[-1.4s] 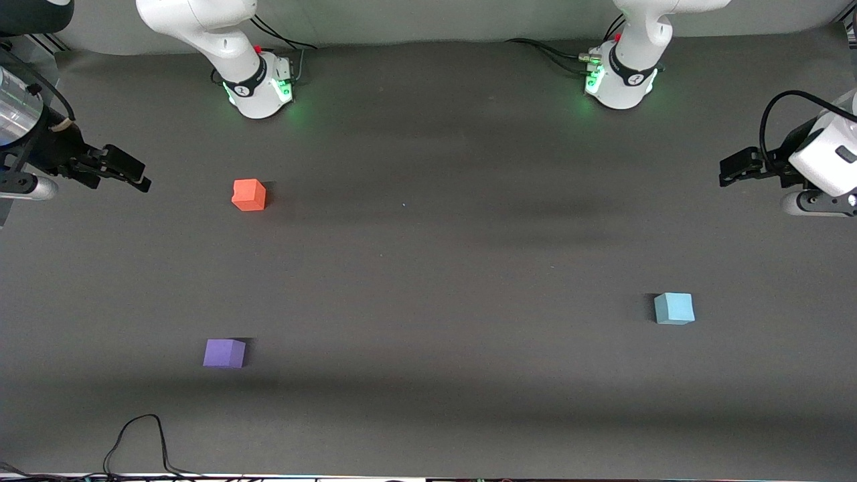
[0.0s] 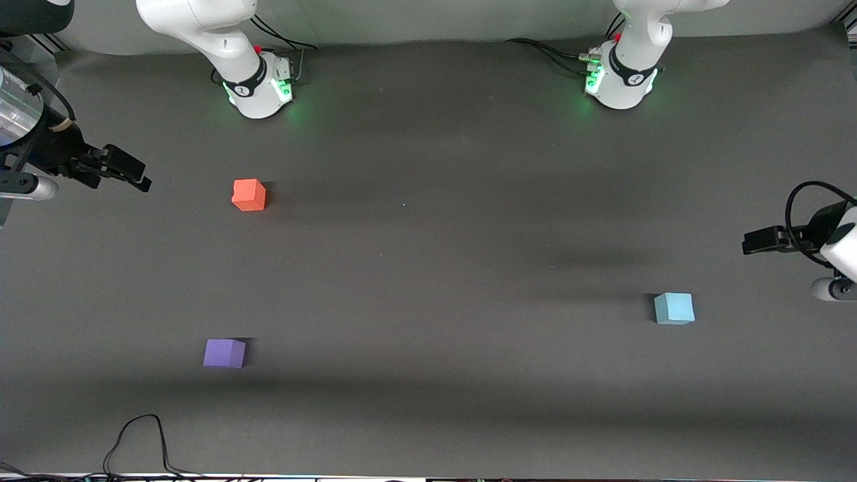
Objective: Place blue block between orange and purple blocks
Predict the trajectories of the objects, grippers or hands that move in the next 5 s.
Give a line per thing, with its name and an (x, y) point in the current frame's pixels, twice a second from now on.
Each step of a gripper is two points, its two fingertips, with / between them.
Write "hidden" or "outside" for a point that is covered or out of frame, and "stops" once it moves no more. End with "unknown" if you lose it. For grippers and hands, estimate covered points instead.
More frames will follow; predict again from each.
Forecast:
light blue block: (675, 308) (675, 308) (675, 308) (675, 308) (677, 306) (688, 290) (637, 273) (546, 254) (455, 236) (413, 231) (412, 233)
robot's left gripper: (747, 248)/(803, 248) (719, 292)/(767, 292) (673, 305)/(713, 304) (656, 308)/(693, 309) (663, 311)/(686, 311) (687, 302)/(712, 301) (575, 266)/(601, 261) (426, 227)/(450, 224) (400, 227)/(420, 225) (399, 234)/(421, 232) (408, 245)/(445, 240)

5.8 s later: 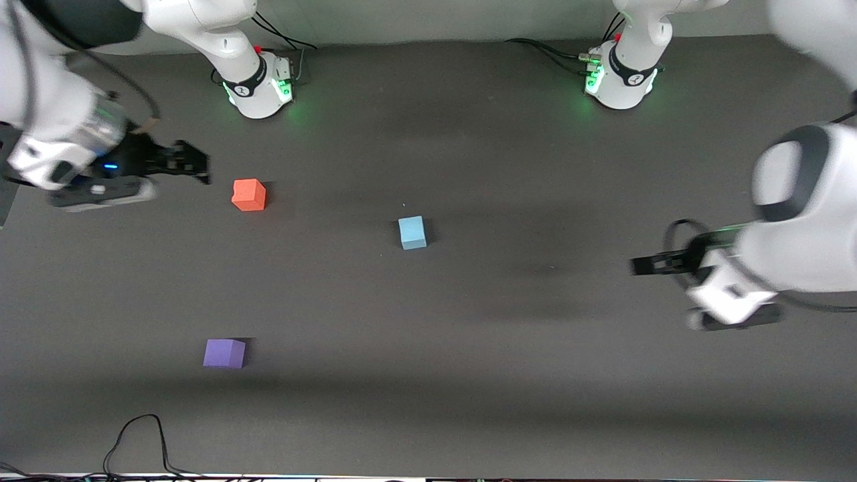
light blue block: (412, 233) (412, 233) (412, 233) (412, 233) (412, 233) (409, 235) (405, 238) (353, 245) (270, 255) (242, 264) (243, 265)
robot's left gripper: (635, 266)/(681, 260) (737, 224)/(788, 223) (743, 191)/(800, 190) (721, 189)/(779, 190) (729, 188)/(788, 188) stops
robot's right gripper: (160, 188)/(208, 180) (285, 203)/(329, 188) (377, 215)/(416, 205) (390, 223)/(426, 216) (396, 225)/(430, 219) (398, 227)/(424, 223) (402, 231)/(422, 229) (362, 234)/(382, 233) (244, 247)/(266, 243) (224, 260)/(243, 256) (231, 261)/(250, 257)

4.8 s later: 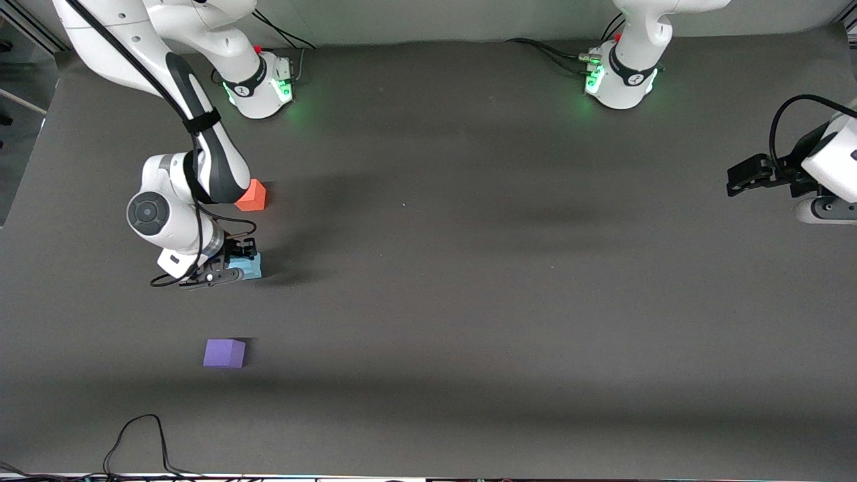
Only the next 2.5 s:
robot's right gripper: (231, 260)/(250, 257) (229, 261)/(246, 258) (229, 261)/(250, 258) (218, 262)/(253, 257) (192, 250)/(230, 244) (128, 212)/(171, 203)

